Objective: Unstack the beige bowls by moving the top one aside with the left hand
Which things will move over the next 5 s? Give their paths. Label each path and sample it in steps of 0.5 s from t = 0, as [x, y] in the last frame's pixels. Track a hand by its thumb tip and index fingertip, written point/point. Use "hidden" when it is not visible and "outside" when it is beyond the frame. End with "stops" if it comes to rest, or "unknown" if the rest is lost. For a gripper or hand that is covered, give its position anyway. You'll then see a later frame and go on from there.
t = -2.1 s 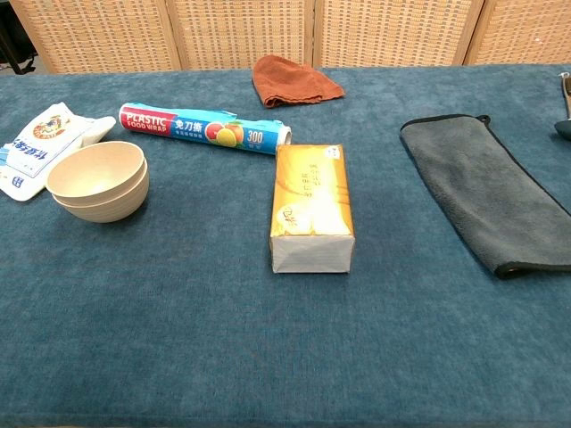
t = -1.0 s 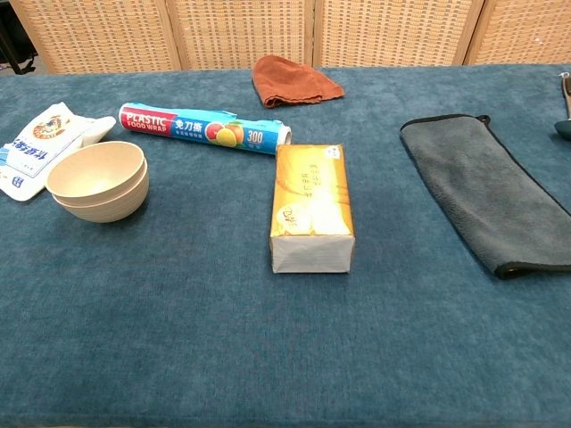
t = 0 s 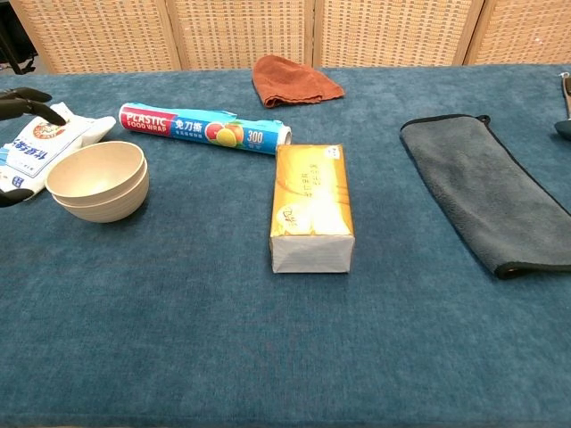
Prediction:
beige bowl: [96, 177] [96, 177] [96, 177] [96, 177] [96, 177] [96, 177] [96, 177] [96, 176] [95, 174] [90, 163] [89, 155]
left robot hand: [32, 193]/[64, 123] [48, 201]/[80, 137] [61, 206]/[92, 147] [69, 211]/[97, 160] [73, 210]/[97, 169] [73, 210]/[89, 182] [73, 210]/[86, 186] [74, 208]/[84, 188] [75, 207]/[78, 193] [76, 205]/[70, 194] [75, 198]/[69, 188]

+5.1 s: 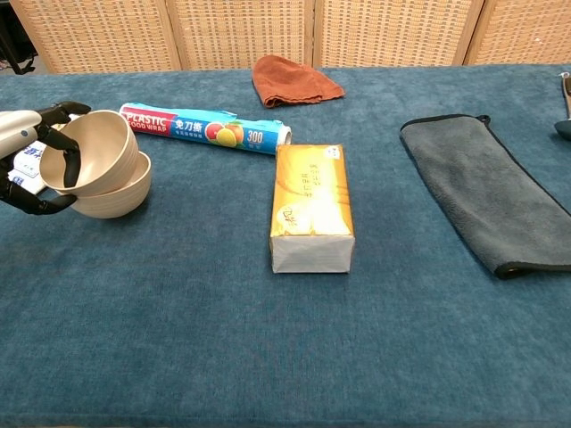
beige bowl: [89, 153] [95, 147] [92, 140] [77, 128] [36, 117] [3, 120] hidden hidden hidden hidden hidden
left robot hand: [75, 197]/[69, 186] [79, 190]/[71, 179] [75, 183]/[68, 172] [57, 171]/[50, 158] [37, 160]/[29, 145] outside outside outside outside outside outside

